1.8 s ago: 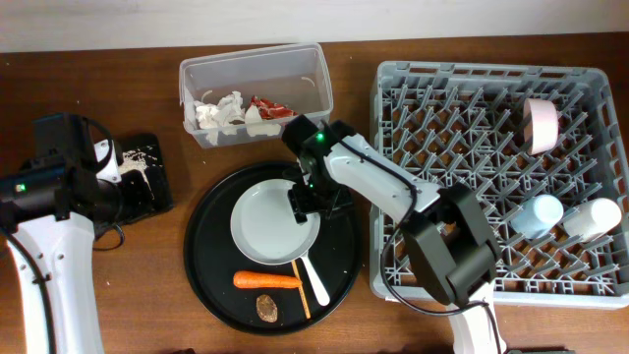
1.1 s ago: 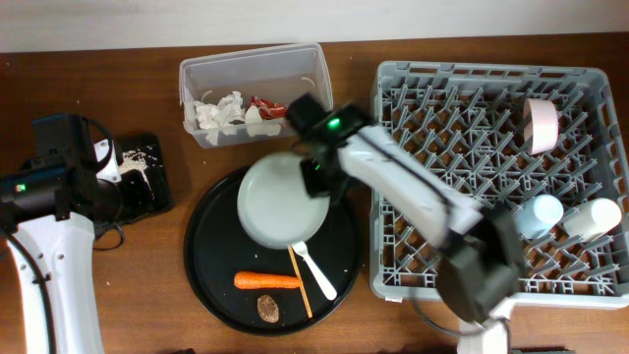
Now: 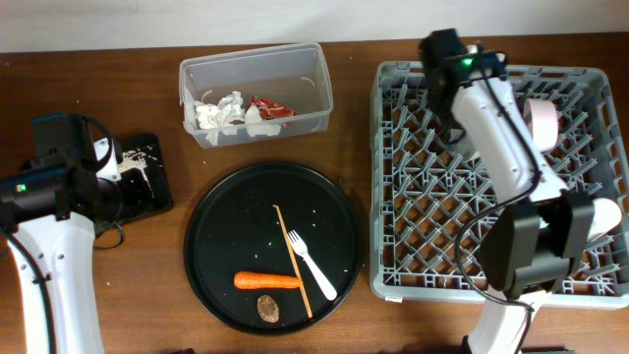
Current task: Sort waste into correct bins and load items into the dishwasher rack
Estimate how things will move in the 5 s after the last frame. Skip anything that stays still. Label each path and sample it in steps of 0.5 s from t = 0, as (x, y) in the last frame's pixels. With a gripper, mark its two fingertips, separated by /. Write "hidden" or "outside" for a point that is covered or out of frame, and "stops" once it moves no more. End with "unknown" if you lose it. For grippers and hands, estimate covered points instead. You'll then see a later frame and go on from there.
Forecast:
white plastic fork: (313, 265) (313, 265) (313, 265) (313, 265) (313, 265) (314, 263) (326, 253) (354, 233) (383, 213) (392, 206) (389, 208)
brown oval food scrap: (267, 308) (267, 308) (267, 308) (267, 308) (267, 308) (269, 308) (272, 309) (278, 308) (283, 308) stops
robot's right gripper: (492, 118)/(495, 118) (433, 128)/(472, 129) (348, 214)/(389, 198) (310, 278)/(338, 256) (310, 267)/(335, 248) (310, 275)/(335, 254) (322, 264)/(330, 258) (332, 238)/(333, 238) (400, 189)/(401, 189) (385, 206)/(402, 205) (298, 240)/(315, 228)

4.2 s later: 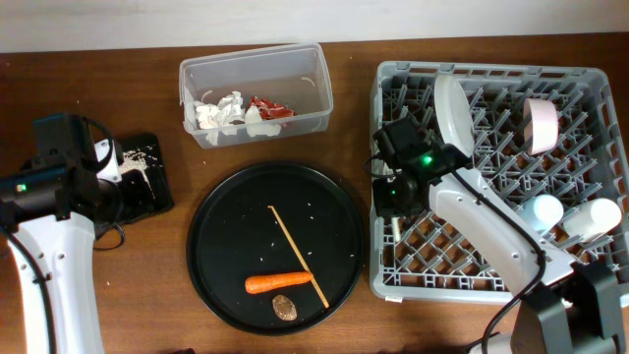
wooden chopstick: (300, 257) (300, 255) (301, 254) (319, 238) (388, 184) (392, 201) stops
orange carrot: (278, 283) (278, 283) (278, 283) (278, 283) (278, 283) (278, 283) (278, 283) (275, 276) (269, 270) (219, 243) (127, 193)
brown oval food scrap: (285, 308) (285, 308) (285, 308) (285, 308) (285, 308) (285, 308) (285, 308) (276, 303) (267, 299) stops
robot's left gripper: (117, 220)/(169, 196) (117, 221)/(170, 197) (117, 221)/(170, 197) (117, 221)/(170, 197) (117, 221)/(170, 197) (117, 221)/(170, 197) (191, 243)/(239, 221) (259, 305)/(293, 270) (244, 271)/(256, 257) (234, 216)/(246, 208) (90, 198)/(95, 184)
robot's right gripper: (389, 205)/(396, 204) (354, 188)/(374, 181) (290, 263)/(305, 251) (306, 251)/(306, 251) (397, 172)/(398, 172) (388, 196)/(414, 196) (389, 194)/(418, 187) stops

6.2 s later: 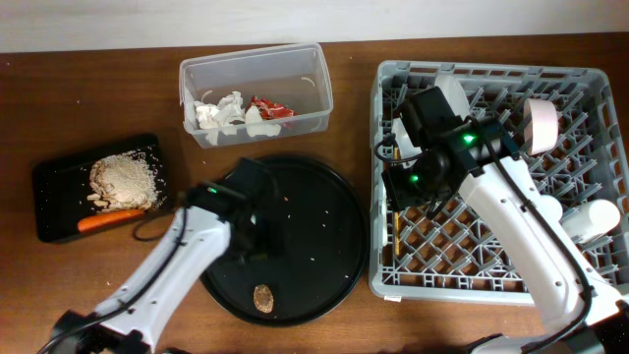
brown oval food scrap: (263, 298) (263, 300) (243, 239) hidden hidden (100, 200) stops
robot's left gripper: (225, 256)/(274, 247) (247, 306)/(280, 306) (239, 250)/(252, 248) (111, 199)/(119, 191) (92, 223)/(118, 187) (195, 233)/(246, 232) (158, 249)/(218, 250) (166, 254)/(224, 259) stops
robot's right gripper: (390, 198)/(420, 191) (390, 198)/(420, 191) (391, 199)/(420, 192) (391, 199)/(420, 192) (388, 199)/(417, 192) (426, 184)/(471, 191) (458, 202)/(511, 204) (463, 219)/(519, 220) (467, 205)/(525, 205) (467, 201)/(527, 197) (458, 211)/(508, 215)

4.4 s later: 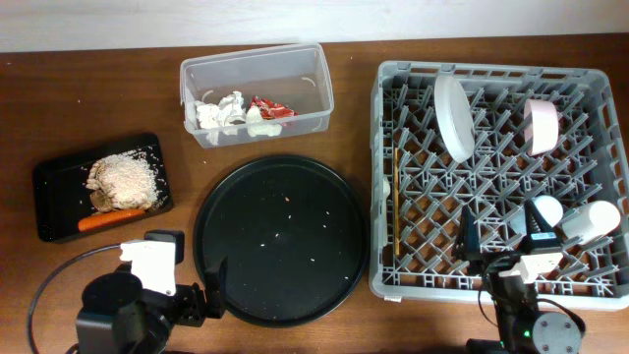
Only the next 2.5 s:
robot's left gripper: (167, 254)/(225, 259) (167, 254)/(225, 259) (167, 254)/(225, 259) (154, 261)/(212, 260) (174, 222)/(228, 227) (174, 222)/(228, 227)
robot's right gripper: (467, 205)/(526, 201) (457, 212)/(508, 215) stops

